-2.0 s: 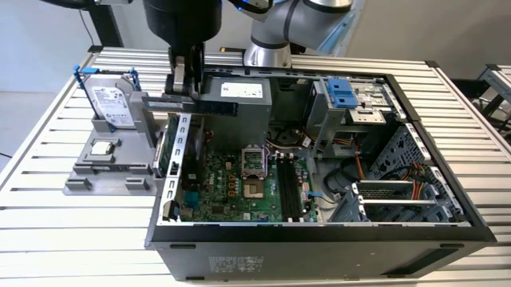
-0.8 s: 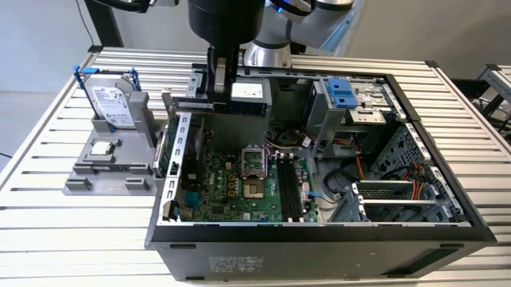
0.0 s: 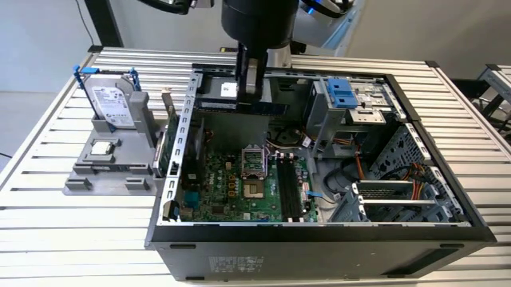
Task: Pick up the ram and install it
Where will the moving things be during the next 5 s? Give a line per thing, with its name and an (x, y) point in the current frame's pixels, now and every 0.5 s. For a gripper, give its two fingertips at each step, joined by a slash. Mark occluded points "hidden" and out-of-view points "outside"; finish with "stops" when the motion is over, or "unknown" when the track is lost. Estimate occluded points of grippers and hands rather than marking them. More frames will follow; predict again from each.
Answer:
RAM stick: (242, 107) (255, 107) (268, 107) (280, 108) (292, 108) (303, 109) (317, 109) (323, 110) stops
gripper: (244, 108)/(244, 108) (258, 109)/(258, 109) (270, 109)/(270, 109) (282, 109)/(282, 109) (292, 109)/(292, 109) (304, 110)/(304, 110) (316, 110)/(316, 110) (323, 110)/(323, 110) stops

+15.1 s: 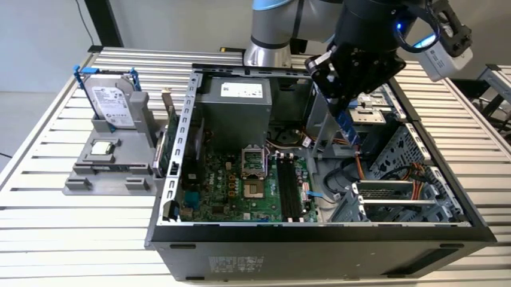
RAM stick: (336, 112) (336, 112) (336, 112) (336, 112) (336, 112) (333, 115) (331, 118) (329, 120) (328, 123) (326, 126) (325, 127)
gripper: (336, 112)/(336, 112) (336, 112)/(336, 112) (336, 112)/(336, 112) (336, 112)/(336, 112) (336, 113)/(336, 113) (333, 115)/(333, 115) (330, 118)/(330, 118) (329, 119)/(329, 119) (327, 122)/(327, 122) stops

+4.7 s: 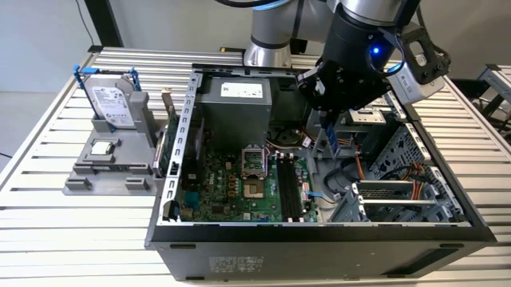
RAM stick: (326, 127) (325, 128) (325, 129) (324, 130) (324, 131) (323, 132) (323, 132) (323, 133) (321, 137) (318, 141) (317, 145)
gripper: (326, 124)/(326, 124) (326, 124)/(326, 124) (325, 127)/(325, 127) (325, 128)/(325, 128) (324, 129)/(324, 129) (324, 129)/(324, 129) (324, 129)/(324, 129) (324, 130)/(324, 130) (320, 134)/(320, 134) (318, 137)/(318, 137) (316, 141)/(316, 141)

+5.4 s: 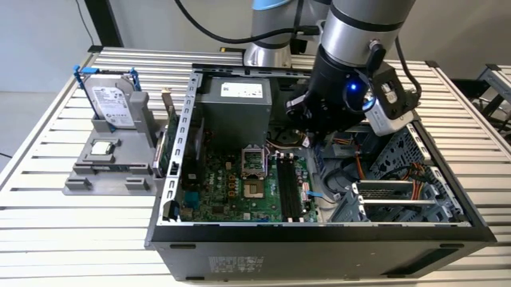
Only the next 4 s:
RAM stick: (315, 147) (314, 149) (313, 151) (311, 157) (310, 161) (309, 163) (308, 166) (306, 170) (304, 173)
gripper: (315, 143)/(315, 143) (313, 146)/(313, 146) (312, 148)/(312, 148) (311, 156)/(311, 156) (310, 159)/(310, 159) (309, 160)/(309, 160) (308, 164)/(308, 164) (308, 169)/(308, 169) (305, 172)/(305, 172)

